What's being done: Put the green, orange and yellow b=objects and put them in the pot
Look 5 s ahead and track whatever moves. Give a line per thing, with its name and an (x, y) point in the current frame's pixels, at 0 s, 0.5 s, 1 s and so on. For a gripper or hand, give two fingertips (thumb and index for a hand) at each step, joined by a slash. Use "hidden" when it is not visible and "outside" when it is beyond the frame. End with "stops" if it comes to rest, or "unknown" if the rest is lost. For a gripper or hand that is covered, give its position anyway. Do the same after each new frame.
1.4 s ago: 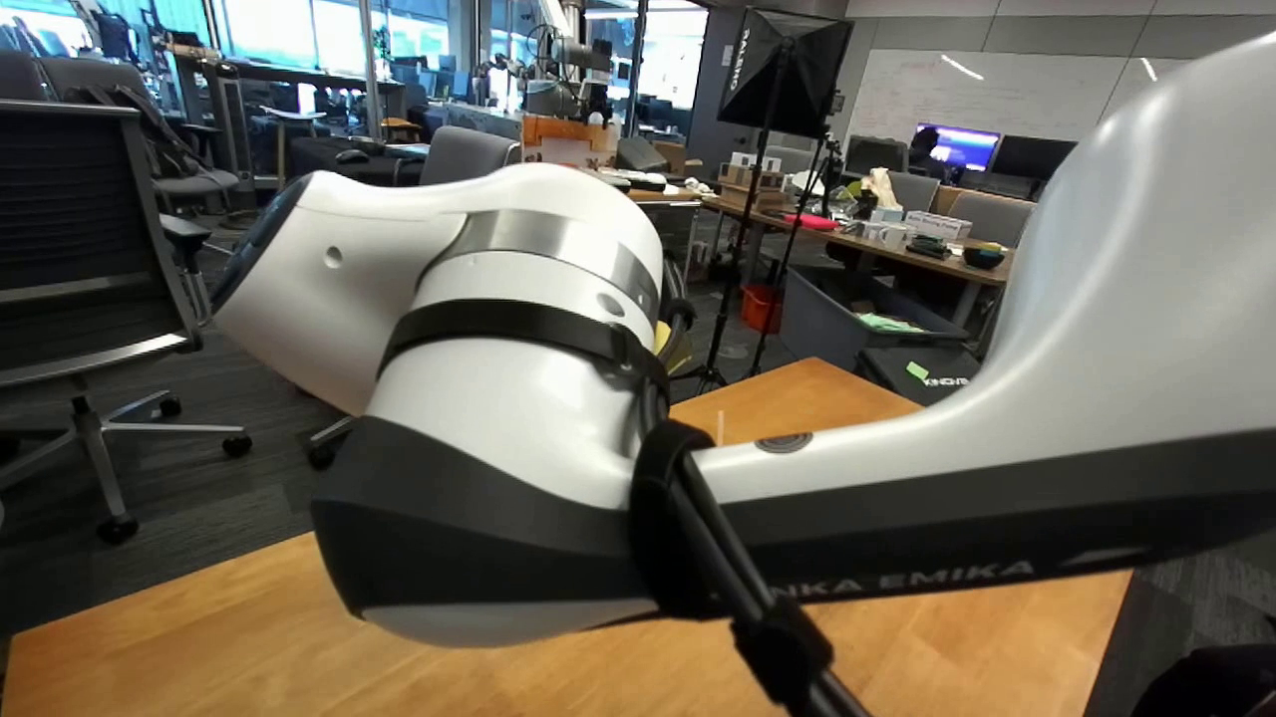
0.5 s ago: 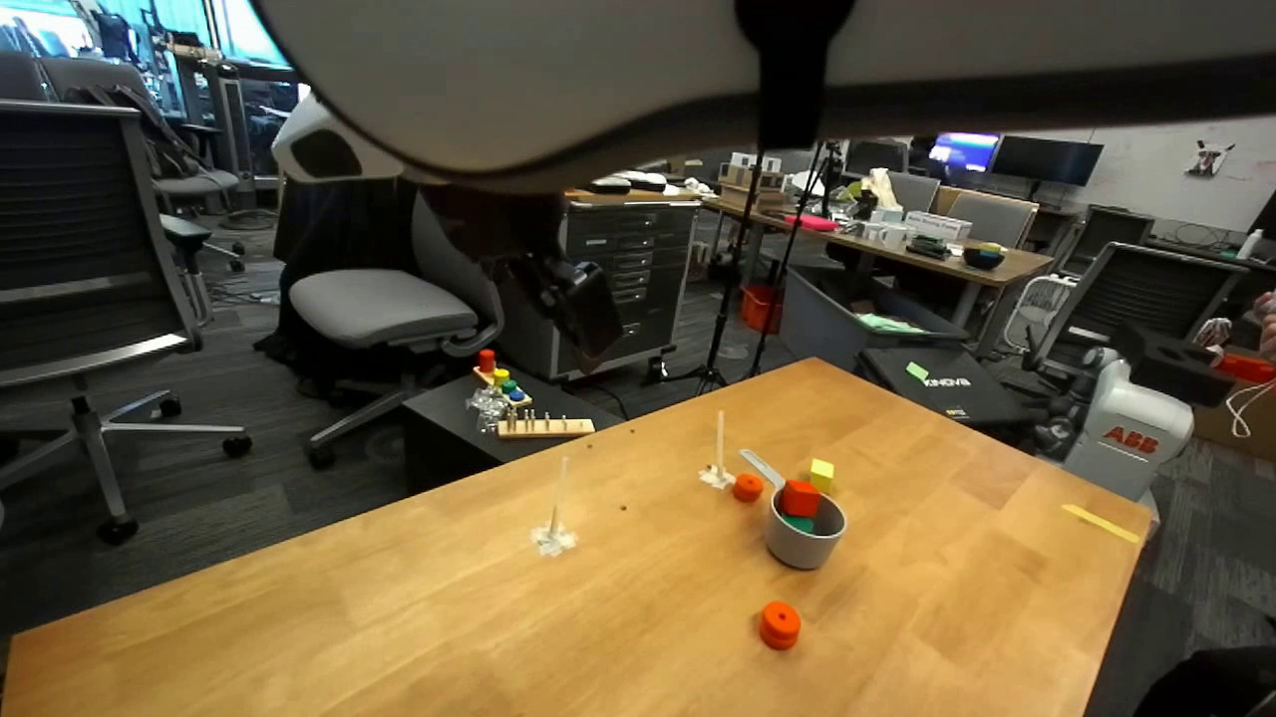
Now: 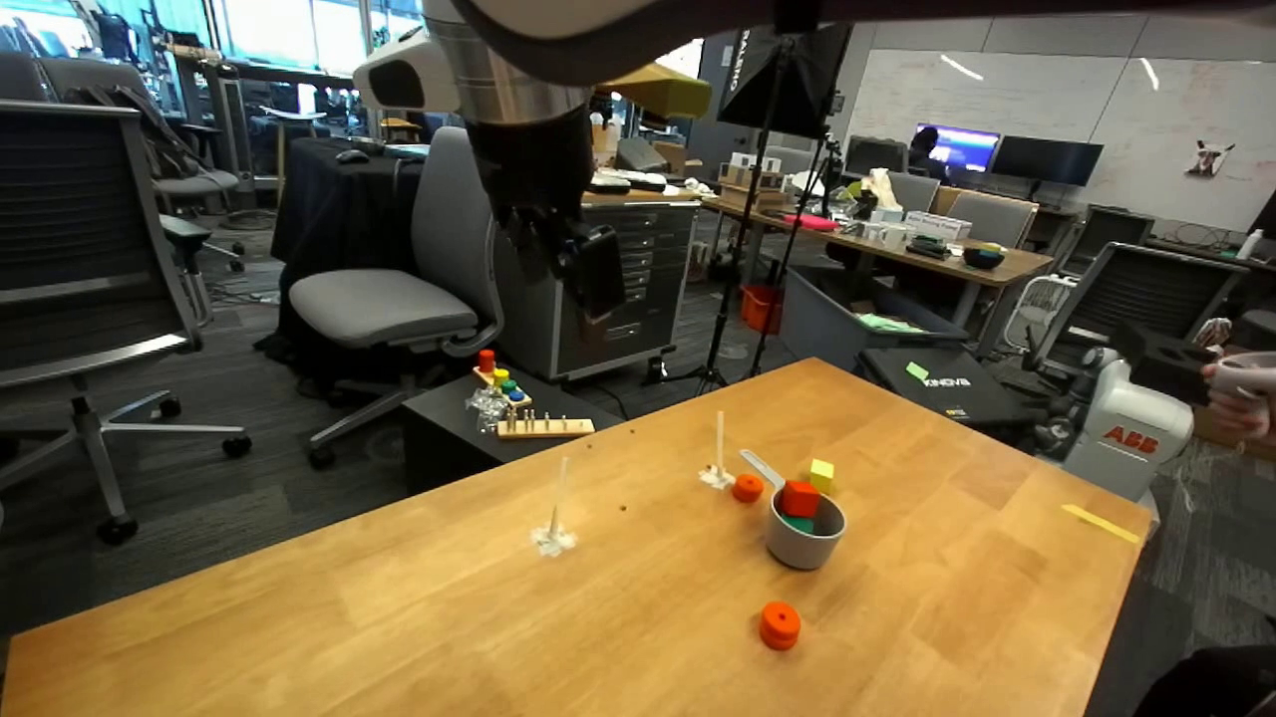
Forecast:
human hand holding a controller: (1222, 363)/(1204, 372) outside outside outside outside outside (1256, 404)/(1234, 412) outside outside outside outside
gripper: (541, 277)/(594, 330) (514, 304)/(570, 357) (512, 157)/(567, 198) (587, 131)/(629, 152) (639, 187)/(663, 202) (661, 227)/(673, 239) (668, 233)/(678, 244) (742, 253)/(748, 258) (779, 329)/(785, 333) (776, 378)/(783, 383) (789, 388)/(795, 393)

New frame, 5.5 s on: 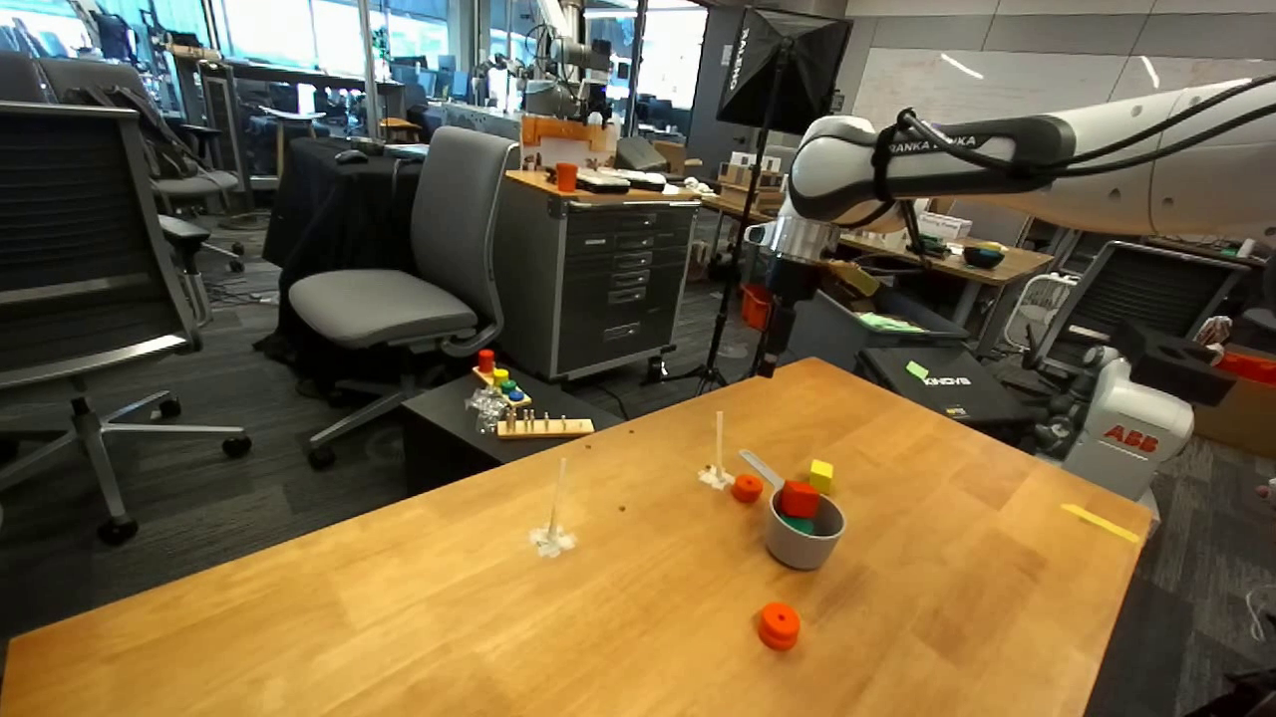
gripper: (767, 362)/(767, 378) (775, 363)/(775, 390) (761, 402)/(764, 434) (754, 401)/(758, 433) (724, 385)/(728, 419) (701, 397)/(705, 433) (702, 415)/(705, 451) (699, 421)/(699, 458) (672, 384)/(670, 423) (643, 344)/(640, 385) (640, 322)/(639, 364)

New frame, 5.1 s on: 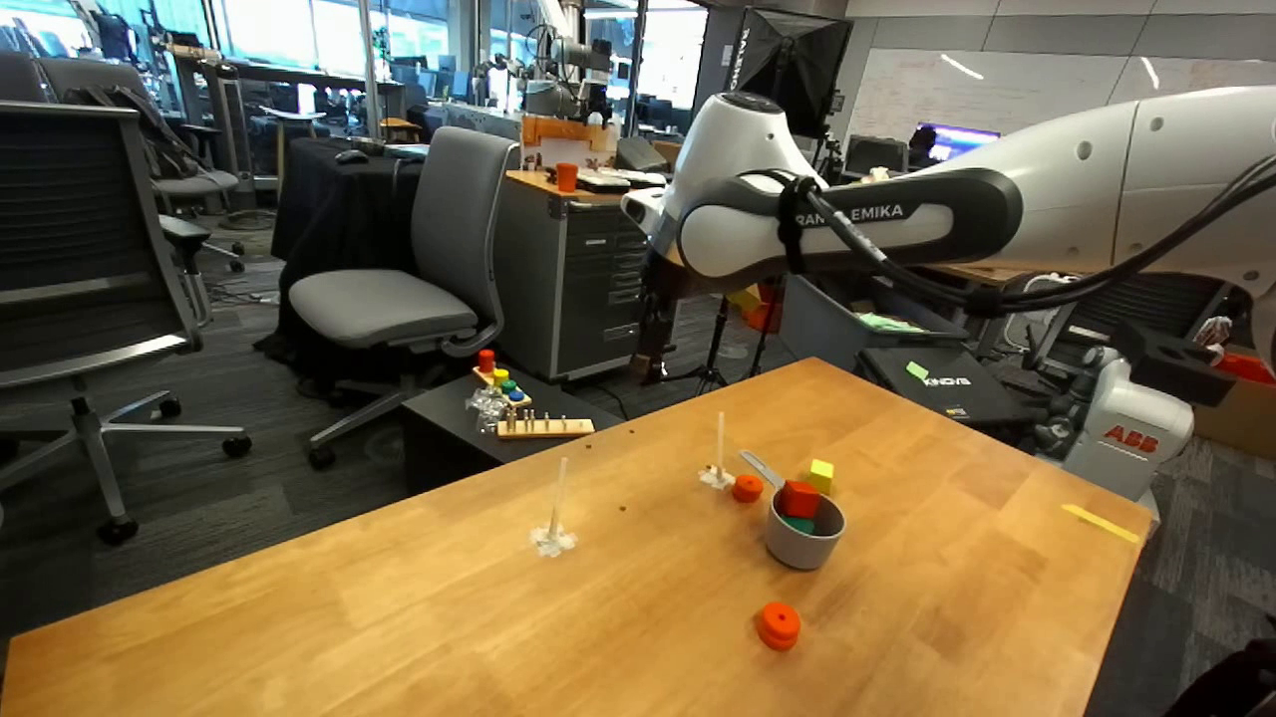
gripper: (640, 322)/(639, 364) (640, 323)/(639, 365) (645, 288)/(642, 329) (658, 286)/(655, 326) (660, 332)/(656, 371) (659, 343)/(655, 383) (657, 352)/(652, 392) (679, 348)/(674, 386) (717, 360)/(711, 394) (736, 415)/(733, 448) (733, 426)/(731, 461)

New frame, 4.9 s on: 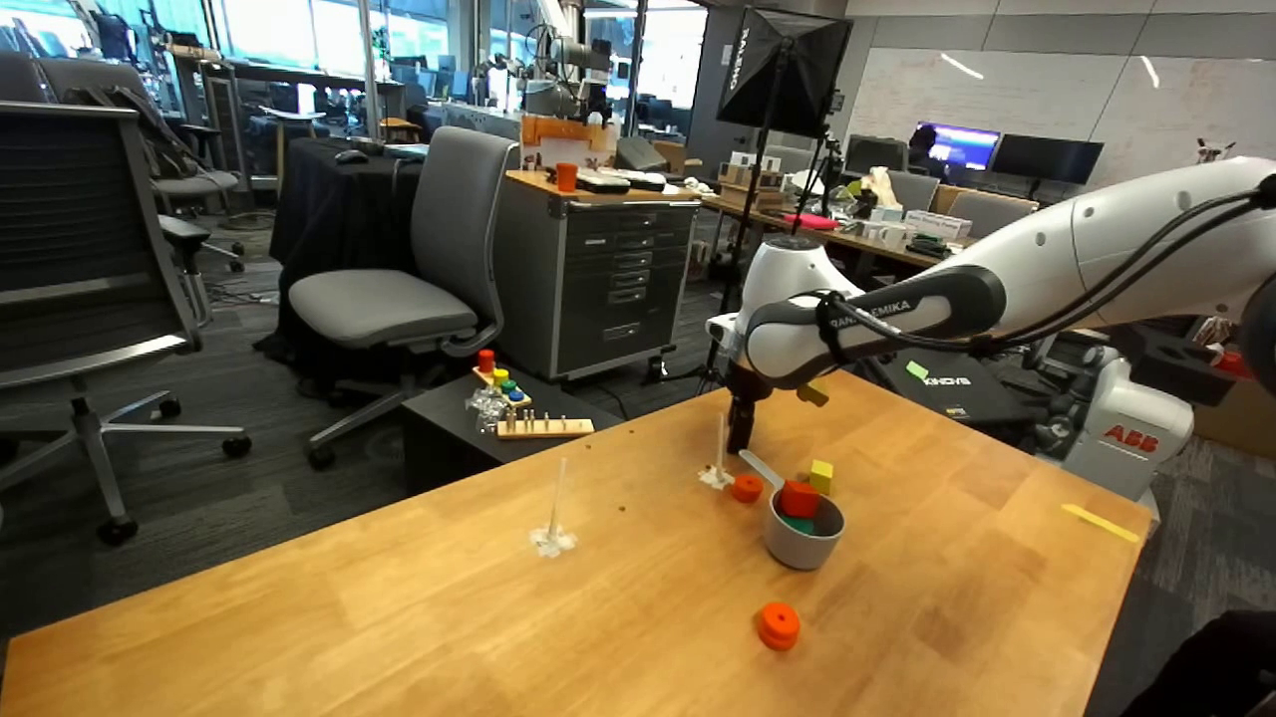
gripper: (734, 426)/(731, 461) (729, 425)/(727, 462) (701, 413)/(700, 455) (685, 393)/(687, 443) (721, 367)/(724, 422) (749, 359)/(753, 414) (753, 359)/(743, 406) (801, 326)/(776, 356) (842, 356)/(813, 372) (868, 386)/(838, 393) (870, 382)/(837, 394)

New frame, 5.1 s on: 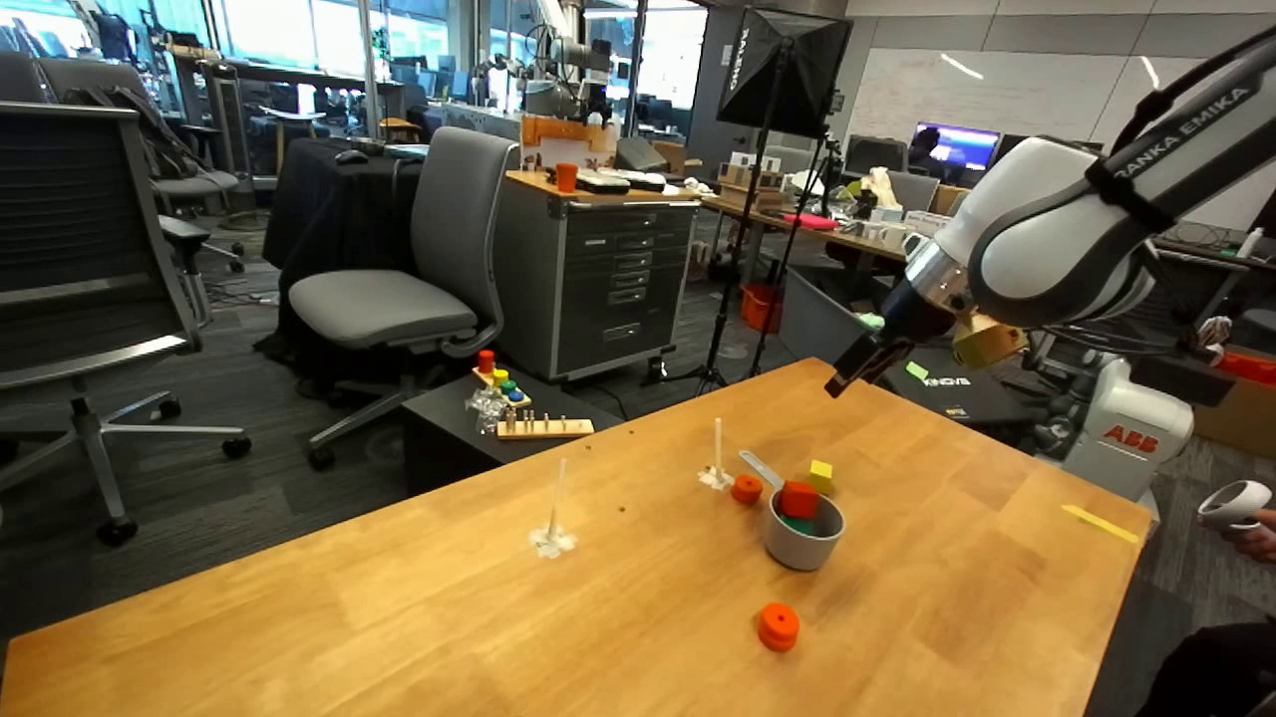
human hand holding a controller: (1252, 514)/(1222, 530) (1263, 521)/(1243, 537) (1262, 528)/(1244, 546) (1239, 531)/(1212, 548) (1226, 546)/(1202, 560) (1231, 553)/(1211, 569) (1235, 554)/(1218, 570) (1232, 551)/(1219, 568) (1234, 543)/(1219, 561) (1246, 536)/(1227, 550) (1252, 534)/(1235, 549)
gripper: (864, 380)/(832, 394) (836, 408)/(809, 427) (838, 424)/(814, 445) (847, 430)/(826, 452) (833, 422)/(816, 449) (820, 439)/(804, 467) (816, 448)/(801, 477) (813, 456)/(802, 476) (812, 464)/(810, 468) (817, 453)/(808, 470) (832, 461)/(832, 490)

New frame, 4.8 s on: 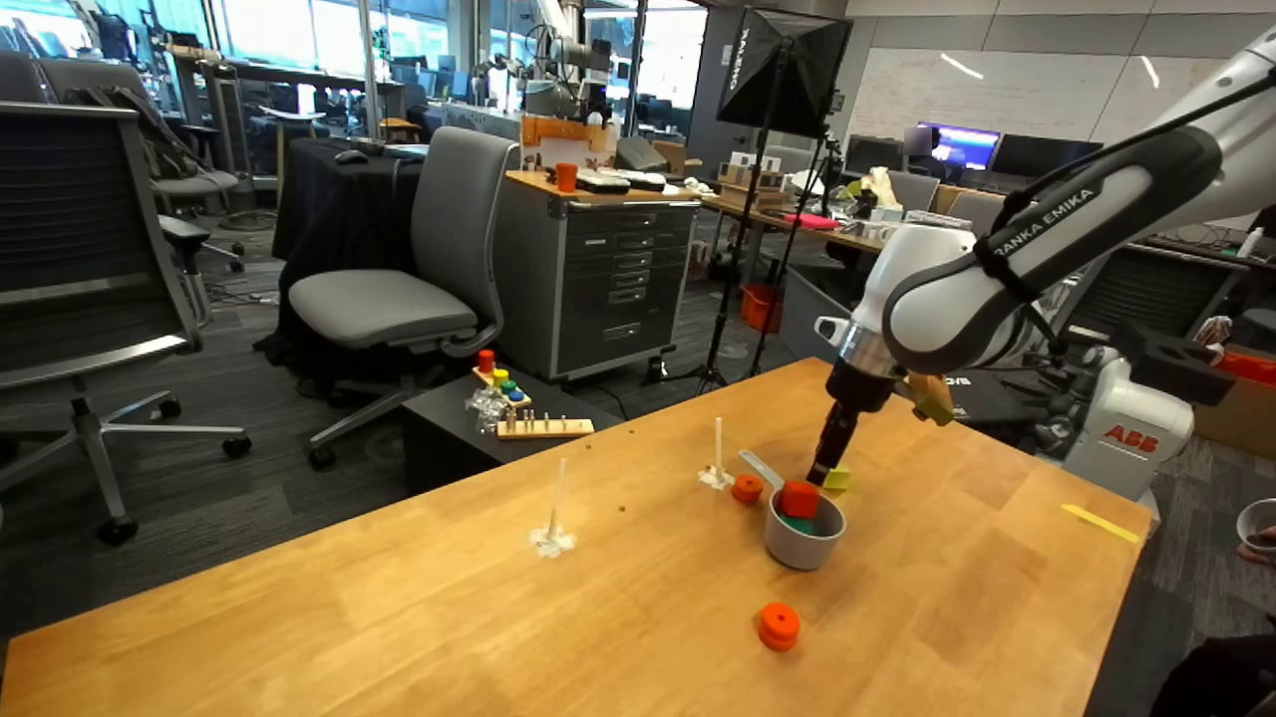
yellow cube: (835, 478) (833, 476) (833, 476) (833, 476) (833, 476) (837, 476) (797, 441) (760, 412) (747, 409) (760, 434) (773, 459)
human hand holding a controller: (1256, 536)/(1240, 552) (1245, 530)/(1227, 544) (1228, 540)/(1208, 556) (1213, 549)/(1191, 567) (1218, 556)/(1196, 576) (1211, 544)/(1196, 557) outside outside outside outside outside
gripper: (822, 456)/(814, 483) (843, 456)/(851, 486) (850, 448)/(864, 477) (837, 446)/(853, 476) (826, 454)/(842, 483) (828, 471)/(834, 483) (798, 436)/(798, 446) (752, 397)/(748, 407) (743, 398)/(738, 409) (761, 436)/(757, 449) (769, 451)/(765, 466)

